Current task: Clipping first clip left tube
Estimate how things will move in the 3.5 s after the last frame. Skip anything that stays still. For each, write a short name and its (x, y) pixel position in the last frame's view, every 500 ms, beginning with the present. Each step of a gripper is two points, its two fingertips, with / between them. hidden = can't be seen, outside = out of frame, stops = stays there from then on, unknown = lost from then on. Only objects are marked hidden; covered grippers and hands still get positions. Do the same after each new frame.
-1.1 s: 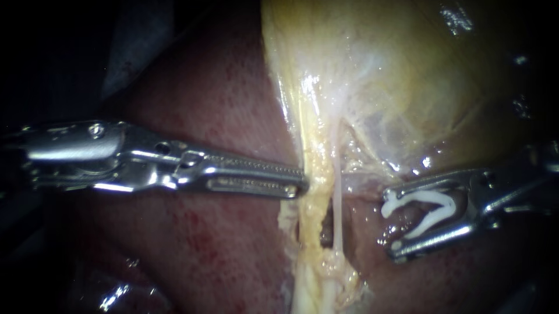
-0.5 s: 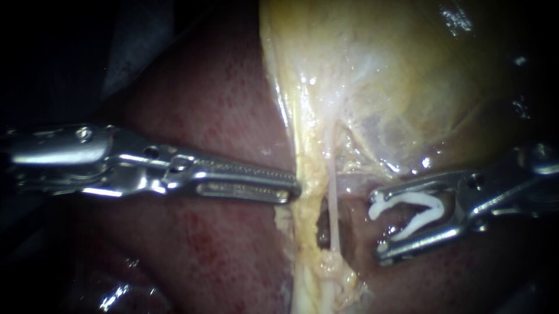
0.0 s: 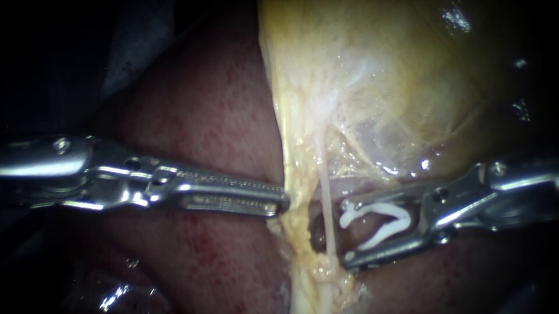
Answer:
white surgical clip: (378, 224) (351, 238) (335, 242) (311, 253) (296, 261) stops
right gripper: (342, 206)/(346, 264) (318, 219)/(318, 276) (308, 224)/(302, 278) (284, 237)/(279, 287) (269, 245)/(266, 293) (265, 253)/(261, 280) (265, 257)/(262, 271) (266, 257)/(264, 271)

